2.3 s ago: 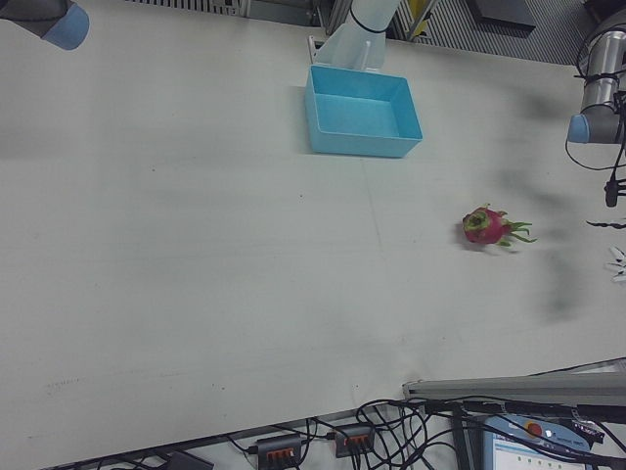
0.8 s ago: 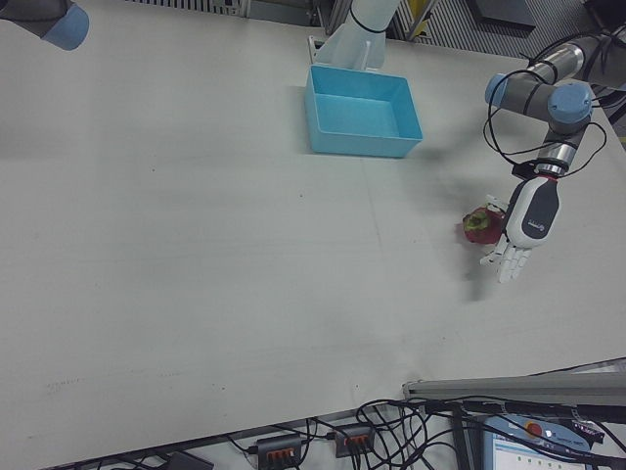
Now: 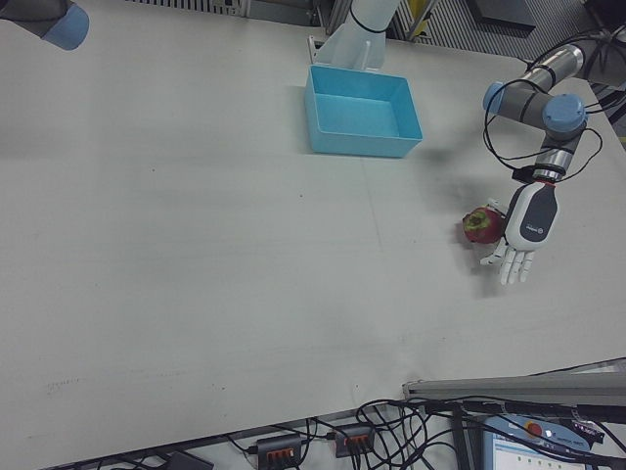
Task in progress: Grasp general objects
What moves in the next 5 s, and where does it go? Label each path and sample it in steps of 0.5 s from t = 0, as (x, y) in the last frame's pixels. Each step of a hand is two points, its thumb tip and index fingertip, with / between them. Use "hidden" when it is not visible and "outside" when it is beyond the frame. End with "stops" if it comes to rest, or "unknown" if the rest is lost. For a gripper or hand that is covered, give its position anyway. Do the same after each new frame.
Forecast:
white five-fingered robot hand: (488, 201)/(481, 262) (486, 199)/(479, 253) (484, 198)/(477, 243) (484, 198)/(478, 233) (486, 198)/(481, 221) (486, 198)/(484, 213) (479, 186)/(480, 231) (480, 183)/(479, 248) (483, 184)/(480, 246) (485, 186)/(482, 240) (487, 188)/(484, 233)

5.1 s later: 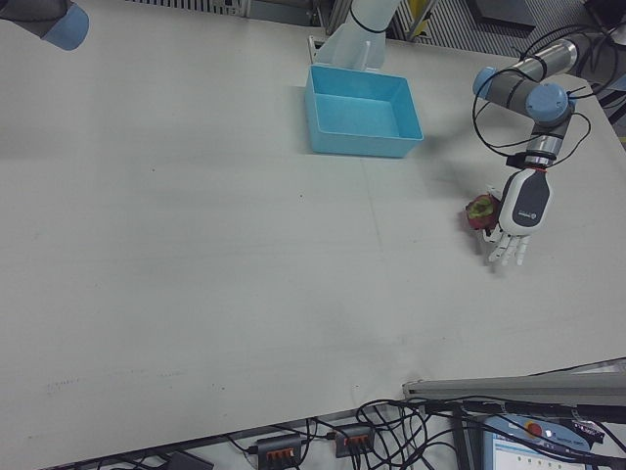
pink dragon fruit: (491, 214) (489, 214) (490, 214) (493, 214) (483, 203) (472, 189) (446, 158) (421, 127) (396, 98) (387, 87) (377, 77)
white five-fingered robot hand: (488, 188)/(484, 231) (486, 187)/(482, 229) (489, 191)/(485, 226) (492, 197)/(488, 223) (484, 186)/(476, 214) (475, 173)/(463, 201) (448, 144)/(432, 169) (422, 114)/(401, 137) (396, 85)/(371, 106) (387, 75)/(360, 93) (377, 65)/(350, 81)

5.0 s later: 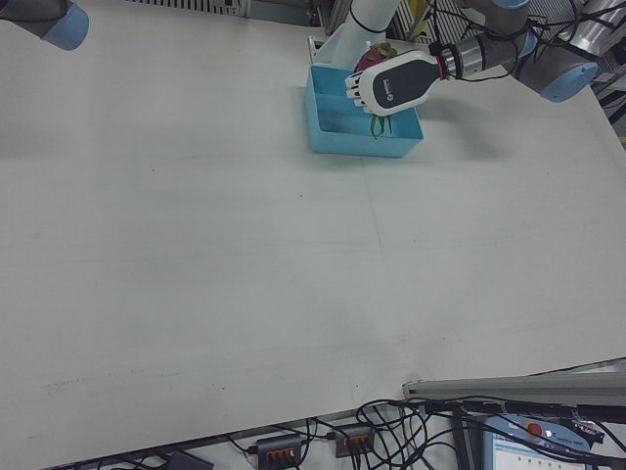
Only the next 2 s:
pink dragon fruit: (377, 76) (371, 90) (366, 103) (363, 111) (364, 112)
white five-fingered robot hand: (377, 65)/(349, 80) (407, 87)/(374, 106) (438, 110)/(399, 131) (491, 155)/(467, 181) (573, 230)/(591, 263)

